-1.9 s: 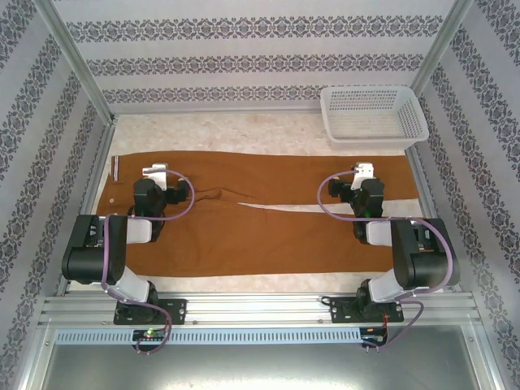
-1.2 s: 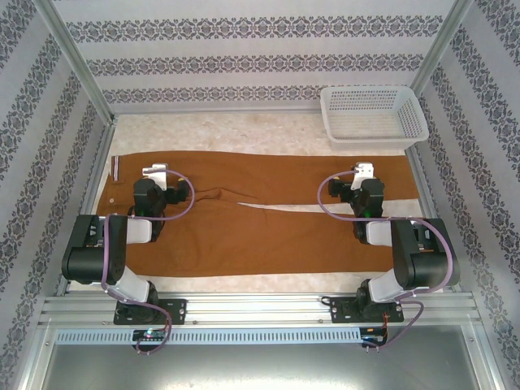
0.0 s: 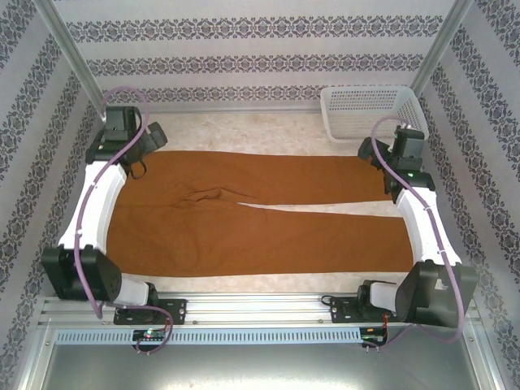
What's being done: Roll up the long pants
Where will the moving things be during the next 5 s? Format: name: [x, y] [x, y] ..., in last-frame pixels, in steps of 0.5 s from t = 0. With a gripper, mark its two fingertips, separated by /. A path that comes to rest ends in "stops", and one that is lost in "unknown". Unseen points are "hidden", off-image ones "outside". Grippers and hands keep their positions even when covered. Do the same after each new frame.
brown long pants: [248, 214] [248, 214] [248, 214] [248, 214] [248, 214] [249, 212] [250, 211] [252, 201] [254, 196] stops
robot's left gripper: [127, 149]/[156, 135] [123, 227]/[140, 200] [115, 271]/[124, 240] [108, 277]/[111, 247] [103, 275]/[108, 246] [103, 261]/[104, 258] [100, 236]/[100, 235] [106, 178]/[106, 177] [115, 149]/[115, 149] [130, 149]/[140, 128] [114, 154]/[128, 130]
robot's right gripper: [368, 146]/[395, 159] [372, 181]/[396, 197] [367, 181]/[390, 198] [368, 184]/[391, 200] [369, 184]/[391, 200] [369, 185]/[391, 202] [368, 188]/[389, 204] [360, 187]/[382, 202] [357, 185]/[379, 198] [347, 187]/[370, 198] [327, 205]/[352, 211]

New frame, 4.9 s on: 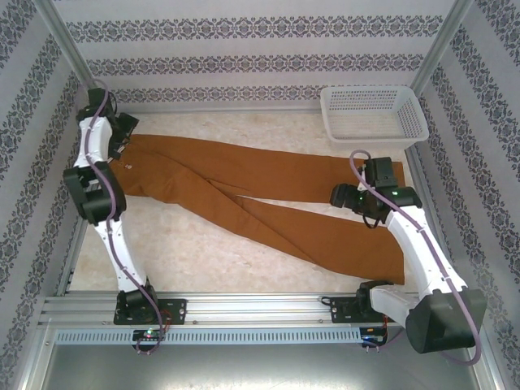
robot's left gripper: [120, 153]/[133, 129] [114, 172]/[130, 148] [115, 172]/[132, 148] [119, 175]/[136, 150] [122, 176]/[138, 151] [123, 176]/[139, 152] [125, 178]/[141, 154] [125, 177]/[141, 154] [124, 173]/[140, 149] [123, 172]/[139, 148] [120, 166]/[136, 142]
robot's right gripper: [336, 198]/[360, 206] [317, 240]/[342, 239] [349, 241]/[372, 258] [356, 247]/[368, 269] [347, 253]/[357, 270] [339, 253]/[351, 272] [334, 269]/[347, 287] [336, 270]/[347, 286] [336, 255]/[347, 269] [340, 254]/[341, 256] [353, 222]/[354, 223]

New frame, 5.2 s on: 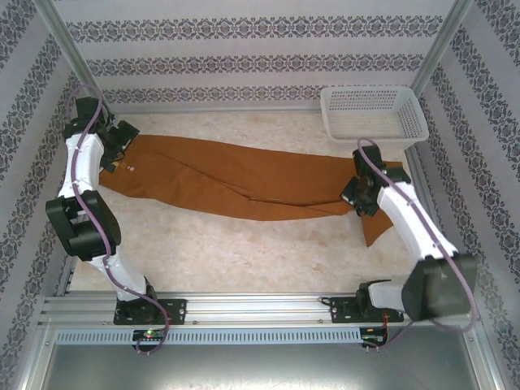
robot's left gripper: [117, 162]/[134, 138] [114, 164]/[131, 140] [121, 168]/[137, 145] [125, 170]/[141, 147] stops
robot's right gripper: [354, 203]/[355, 204] [353, 173]/[354, 173] [343, 158]/[367, 168] [352, 202]/[377, 200] [347, 206]/[370, 200] [348, 203]/[363, 197] [354, 202]/[366, 197] [347, 207]/[361, 201] [353, 206]/[359, 204] [370, 187]/[370, 186] [392, 157]/[393, 157]

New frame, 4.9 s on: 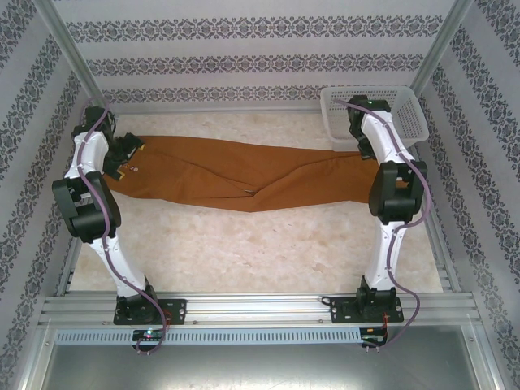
brown long pants: [250, 173] [250, 173] [250, 173] [253, 183] [259, 193] [261, 195] [261, 195] [261, 195] [261, 195] [262, 191] [264, 188]
robot's left gripper: [123, 173]/[140, 150] [120, 172]/[136, 150] [129, 162]/[129, 162] [129, 163]/[129, 163] [127, 168]/[136, 154] [129, 153]/[142, 130] [134, 158]/[146, 135] [136, 163]/[148, 140] stops
robot's right gripper: [389, 157]/[390, 157] [388, 159]/[403, 155] [328, 179]/[329, 179] [326, 191]/[327, 191] [339, 218]/[343, 217] [255, 144]/[274, 142] [210, 186]/[225, 187] [211, 188]/[225, 188] [222, 194]/[222, 194] [226, 176]/[226, 176] [233, 173]/[246, 170]

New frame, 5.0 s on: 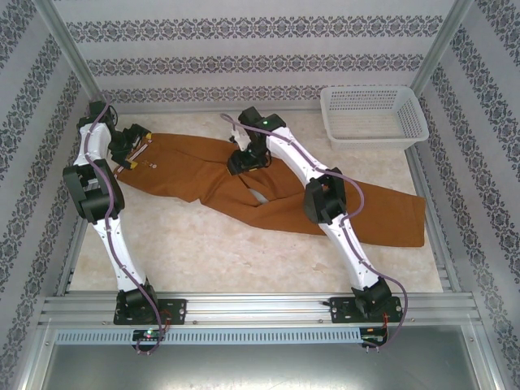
brown long pants: [264, 188] [264, 188] [264, 188] [265, 187] [266, 186] [270, 185] [272, 184] [272, 184] [264, 187] [243, 193] [242, 193]
robot's left gripper: [136, 162]/[148, 140] [140, 161]/[147, 150] [138, 166]/[150, 144] [138, 166]/[150, 144] [140, 163]/[149, 147] [144, 157]/[144, 157] [144, 157]/[148, 150] [163, 155]/[163, 155] [147, 161]/[147, 161] [117, 182]/[117, 182] [115, 178]/[115, 178]
robot's right gripper: [234, 174]/[247, 171] [255, 197]/[268, 191] [241, 199]/[254, 192] [246, 201]/[251, 198] [246, 178]/[247, 178] [272, 165]/[273, 165] [275, 158]/[283, 155] [303, 188]/[304, 187] [328, 200]/[329, 200] [313, 193]/[330, 193] [291, 195]/[312, 203]

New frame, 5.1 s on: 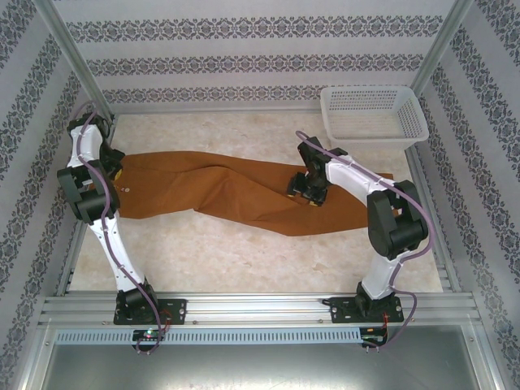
robot's left gripper: [116, 178]/[116, 178] [119, 180]/[119, 180] [119, 179]/[119, 179] [121, 180]/[122, 180] [122, 181]/[122, 181] [122, 181]/[122, 181] [122, 181]/[122, 181] [125, 179]/[125, 179] [154, 186]/[154, 186] [145, 184]/[145, 184] [141, 185]/[141, 184]
robot's right gripper: [292, 196]/[309, 202] [296, 203]/[300, 204] [294, 175]/[301, 177] [300, 207]/[318, 217] [291, 197]/[307, 207] [295, 197]/[296, 197] [295, 162]/[296, 163] [332, 166]/[333, 166] [342, 195]/[343, 195] [360, 200]/[360, 200] [376, 207]/[377, 208]

